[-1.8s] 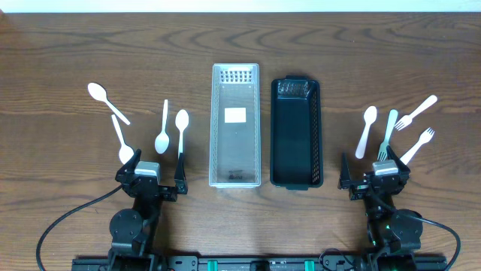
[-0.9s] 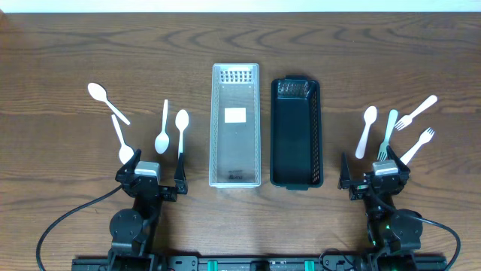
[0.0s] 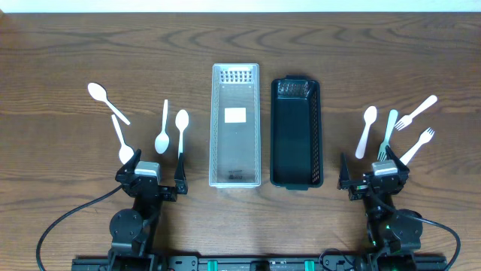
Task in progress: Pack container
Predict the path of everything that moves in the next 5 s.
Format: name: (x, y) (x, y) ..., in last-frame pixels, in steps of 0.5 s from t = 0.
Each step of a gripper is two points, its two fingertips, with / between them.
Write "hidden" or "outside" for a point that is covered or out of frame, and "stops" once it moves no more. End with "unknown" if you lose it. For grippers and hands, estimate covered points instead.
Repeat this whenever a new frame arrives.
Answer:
robot's left gripper: (140, 150)/(180, 155) (128, 141)/(171, 146) (136, 81)/(179, 84) (159, 93)/(194, 96) (171, 109)/(194, 111) (184, 119)/(186, 119) (195, 121)/(196, 121) (208, 124)/(209, 124) (216, 126)/(217, 127) (183, 114)/(212, 119) (136, 111)/(175, 109)
robot's right gripper: (343, 153)/(385, 147) (375, 147)/(413, 138) (362, 96)/(407, 95) (326, 105)/(362, 103) (330, 115)/(350, 113) (335, 122)/(340, 122) (328, 124)/(328, 124) (317, 126)/(317, 126) (314, 125)/(314, 125) (316, 121)/(334, 119) (347, 84)/(386, 89)

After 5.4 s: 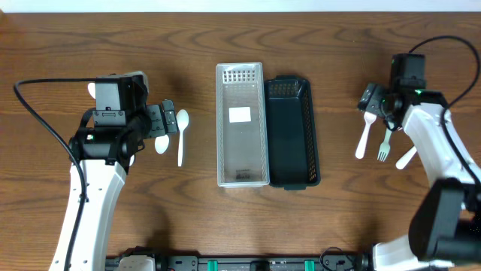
white spoon with wide handle: (366, 132) (366, 132) (366, 132) (353, 131) (320, 130) (287, 129) (277, 143) stops
robot's right gripper: (367, 101)/(399, 115) (352, 120)/(382, 133) (357, 125)/(371, 130) (363, 125)/(364, 126) (342, 83)/(343, 84) (284, 123)/(286, 123) (284, 113)/(298, 112) (390, 105)/(414, 116) (373, 142)/(395, 152) (369, 142)/(391, 151) (373, 143)/(385, 148)

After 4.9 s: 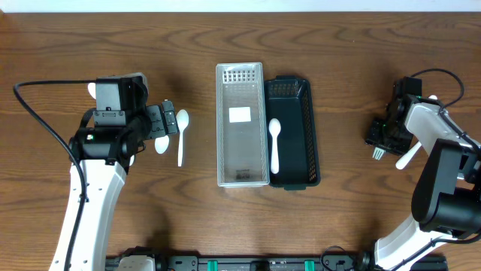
mint green fork: (387, 135) (386, 135) (374, 106) (340, 99) (297, 119) (292, 123) stops
robot's right gripper: (372, 143)/(386, 149) (375, 144)/(383, 148) (372, 133)/(380, 136) (304, 103)/(313, 103) (282, 133)/(293, 133) (311, 76)/(334, 77) (423, 76)/(441, 96) (404, 101)/(422, 121) (396, 109)/(416, 130) (398, 112)/(413, 127) (403, 118)/(407, 123)

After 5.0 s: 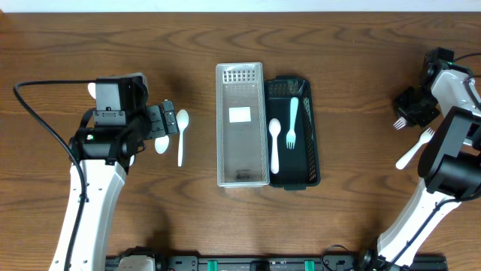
white plastic fork: (415, 112) (413, 105) (327, 68) (312, 88) (298, 108) (283, 129) stops
robot's right gripper: (403, 118)/(407, 123) (400, 110)/(405, 114) (319, 81)/(326, 83) (284, 139)/(291, 139) (280, 118)/(301, 121) (416, 71)/(437, 91) (427, 118)/(448, 139) (419, 126)/(438, 145) (415, 129)/(434, 148) (419, 135)/(427, 143) (420, 137)/(426, 142)

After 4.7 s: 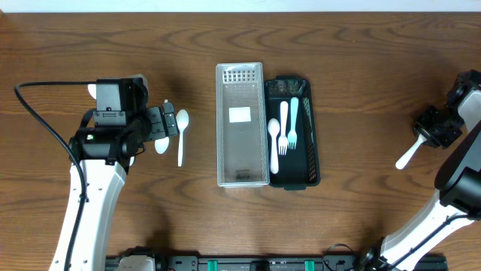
white plastic fork: (414, 148) (410, 153) (359, 132) (307, 135) (293, 140) stops
robot's left gripper: (134, 117)/(172, 112) (134, 117)/(172, 112) (134, 118)/(172, 113) (134, 120)/(172, 115) (134, 120)/(172, 115) (135, 119)/(173, 116) (155, 119)/(191, 120) (163, 124)/(196, 124) (172, 124)/(203, 127) (172, 128)/(203, 130) (183, 128)/(193, 129)
robot's right gripper: (419, 136)/(427, 143) (418, 140)/(424, 145) (376, 98)/(383, 102) (298, 116)/(306, 117) (286, 128)/(300, 129) (301, 70)/(325, 72) (377, 72)/(405, 82) (368, 85)/(394, 93) stops

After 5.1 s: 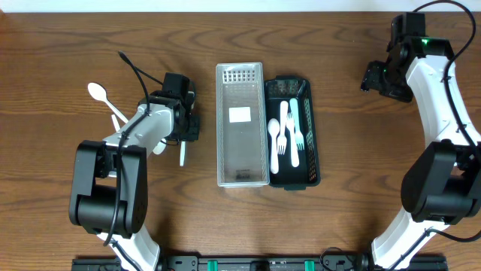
white spoon with thin handle: (183, 135) (185, 135) (183, 119) (226, 112) (241, 125) (244, 135) stops
robot's left gripper: (184, 128)/(192, 129) (186, 129)/(189, 129) (182, 122)/(183, 122) (230, 95)/(230, 95) (245, 118)/(255, 118) (195, 90)/(231, 96) (113, 100)/(150, 92) (141, 121)/(173, 118) (149, 124)/(179, 124) (157, 125)/(175, 125) (166, 125)/(167, 125)

